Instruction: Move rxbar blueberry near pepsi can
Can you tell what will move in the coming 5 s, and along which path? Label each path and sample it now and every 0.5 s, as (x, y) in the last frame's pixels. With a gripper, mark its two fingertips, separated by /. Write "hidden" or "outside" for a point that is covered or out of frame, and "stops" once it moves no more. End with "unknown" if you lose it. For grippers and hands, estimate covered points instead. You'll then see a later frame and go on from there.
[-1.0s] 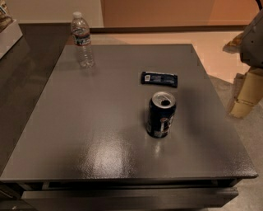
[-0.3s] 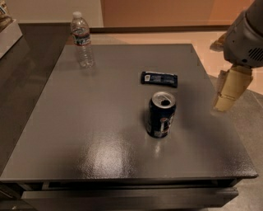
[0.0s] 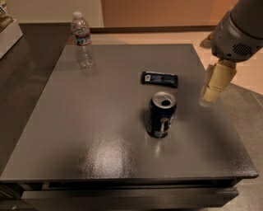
dark blue rxbar blueberry: (159, 79) (159, 79) (159, 79) (159, 79) (159, 79) (159, 79) (159, 79) (159, 78) (159, 77) (167, 77) (172, 77)
robot gripper: (204, 104)/(202, 45) (191, 91)/(188, 41) (180, 89)/(179, 44) (172, 90)/(170, 50) (167, 91)/(165, 57) (163, 91)/(162, 62) (159, 88)/(158, 67) (159, 84)/(158, 69) (159, 82)/(158, 70) (166, 83)/(165, 68) (172, 84)/(170, 69)

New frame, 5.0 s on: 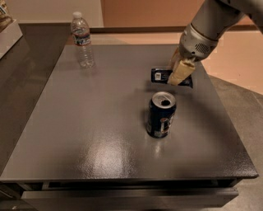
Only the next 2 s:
dark blue rxbar blueberry: (172, 77) (174, 90) (172, 101) (171, 108) (170, 111)
robot gripper: (172, 84)/(170, 69) (174, 97)/(171, 81) (175, 108)/(169, 91) (174, 115)/(168, 97) (174, 118)/(168, 100)

